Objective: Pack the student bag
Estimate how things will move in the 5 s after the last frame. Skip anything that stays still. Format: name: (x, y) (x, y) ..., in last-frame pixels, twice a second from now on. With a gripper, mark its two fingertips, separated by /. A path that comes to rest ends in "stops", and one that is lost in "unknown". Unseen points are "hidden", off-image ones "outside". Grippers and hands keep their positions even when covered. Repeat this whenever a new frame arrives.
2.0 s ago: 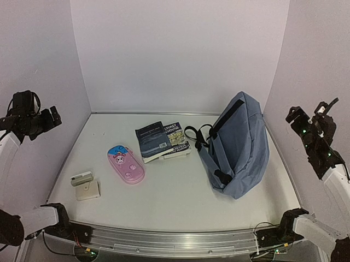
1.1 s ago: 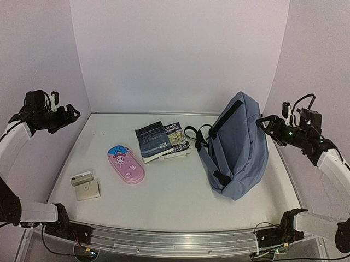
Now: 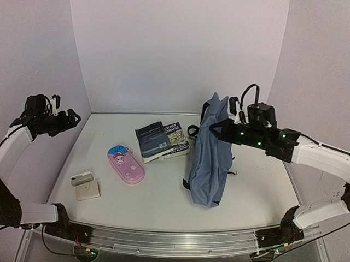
blue backpack: (211, 153) (191, 159) (177, 163) stops
robot's left gripper: (65, 126)/(80, 118) (67, 129)/(82, 122) (69, 130)/(85, 123) (71, 130)/(87, 123) (76, 132)/(91, 127) (76, 133)/(92, 128) (94, 137)/(110, 131) (154, 147)/(170, 145) (191, 150)/(206, 150) (200, 152)/(211, 152) (204, 153)/(214, 153)
robot's right gripper: (211, 128)/(211, 128) (155, 139)/(163, 139) (178, 110)/(202, 113) (210, 144)/(221, 145) (211, 151)/(216, 151) (214, 151)/(215, 151) (216, 155)/(216, 155) (219, 155)/(224, 157) (213, 156)/(218, 158) (216, 156)/(217, 156) (219, 158)/(219, 158)

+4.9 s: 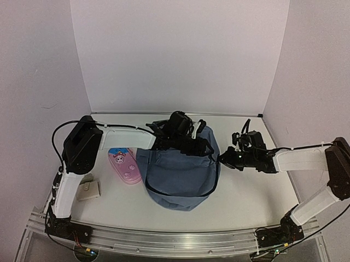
robot's left gripper: (204, 153)/(213, 153) (206, 155)/(213, 155) (209, 158)/(211, 158) (211, 158)/(211, 158) (210, 157)/(210, 157) (210, 158)/(210, 158) (210, 158)/(210, 158) (209, 157)/(209, 157) stops
robot's right gripper: (219, 159)/(219, 159) (220, 159)/(220, 159) (220, 160)/(220, 161) (220, 165)/(220, 165) (221, 174)/(221, 174) (219, 155)/(226, 156) (212, 164)/(218, 164) (214, 167)/(214, 167) (212, 179)/(212, 179) (200, 192)/(200, 192) (183, 201)/(183, 201)

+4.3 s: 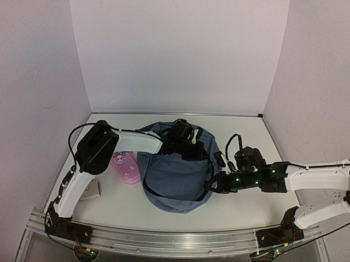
robot's left gripper: (207, 156)/(207, 156) (207, 156)/(207, 156) (199, 157)/(208, 155) (185, 166)/(199, 166) (181, 184)/(193, 186) (178, 202)/(188, 205) (182, 202)/(189, 204) (187, 203)/(188, 203) (182, 200)/(182, 200) (164, 190)/(164, 190) (145, 179)/(145, 179)
robot's right gripper: (204, 187)/(205, 187) (189, 202)/(189, 202) (180, 191)/(191, 192) (206, 176)/(220, 182) (202, 185)/(215, 191) (199, 186)/(212, 193) (198, 187)/(212, 194) (200, 189)/(210, 194) (205, 190)/(206, 190) (208, 188)/(208, 189) (212, 186)/(212, 186)

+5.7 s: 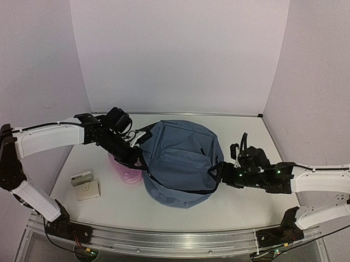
blue backpack: (181, 163) (181, 163) (181, 163) (181, 164) (181, 166) (180, 169) (179, 170) (178, 169) (176, 169) stops
robot's left gripper: (146, 169)/(146, 169) (151, 162)/(152, 162) (152, 163)/(152, 163) (152, 163)/(152, 163) (148, 155)/(148, 155) (149, 154)/(149, 154) (144, 149)/(145, 150) (143, 144)/(146, 144) (124, 148)/(138, 141) (130, 180)/(144, 173) (131, 191)/(137, 187)
robot's right gripper: (209, 171)/(222, 176) (171, 177)/(183, 174) (162, 182)/(170, 179) (162, 186)/(163, 186) (160, 196)/(160, 196) (161, 199)/(161, 199) (158, 200)/(158, 200) (145, 203)/(153, 199) (161, 183)/(178, 177) (180, 188)/(197, 178) (172, 200)/(186, 187)

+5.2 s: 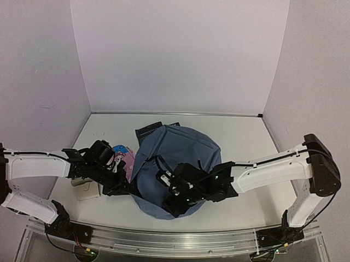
blue backpack: (174, 171) (174, 172) (174, 172) (174, 172) (174, 172) (174, 172) (174, 172) (175, 171) (179, 168) (183, 166) (189, 169)
robot's left gripper: (133, 193)/(134, 192) (132, 195)/(132, 195) (132, 196)/(132, 196) (130, 195)/(131, 195) (132, 195)/(132, 195) (132, 194)/(132, 194) (132, 194)/(132, 194) (131, 188)/(132, 188) (132, 178)/(137, 177) (138, 182)/(155, 176) (148, 193)/(150, 192)
robot's right gripper: (164, 208)/(178, 194) (155, 205)/(168, 194) (159, 204)/(163, 201) (176, 158)/(176, 158) (146, 191)/(158, 186) (133, 194)/(144, 190) (138, 191)/(138, 191) (152, 163)/(152, 163) (191, 133)/(191, 133) (188, 135)/(188, 135) (196, 130)/(196, 130)

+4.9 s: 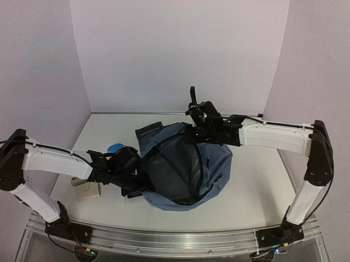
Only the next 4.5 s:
blue backpack: (184, 166) (205, 174) (208, 188) (198, 184) (197, 182) (197, 182) (197, 182) (197, 182) (198, 179) (199, 174)
robot's left gripper: (143, 193)/(154, 189) (162, 190)/(162, 190) (159, 196)/(159, 196) (149, 188)/(149, 188) (149, 184)/(149, 184) (152, 184)/(152, 184) (153, 184)/(153, 184) (152, 183)/(152, 183) (150, 182)/(150, 182) (149, 180)/(149, 180)
robot's right gripper: (190, 133)/(190, 133) (211, 134)/(212, 134) (227, 139)/(227, 139) (213, 140)/(227, 139) (215, 147)/(233, 151) (177, 178)/(198, 177) (153, 200)/(173, 194) (162, 201)/(167, 199) (197, 172)/(197, 172) (247, 160)/(247, 161)

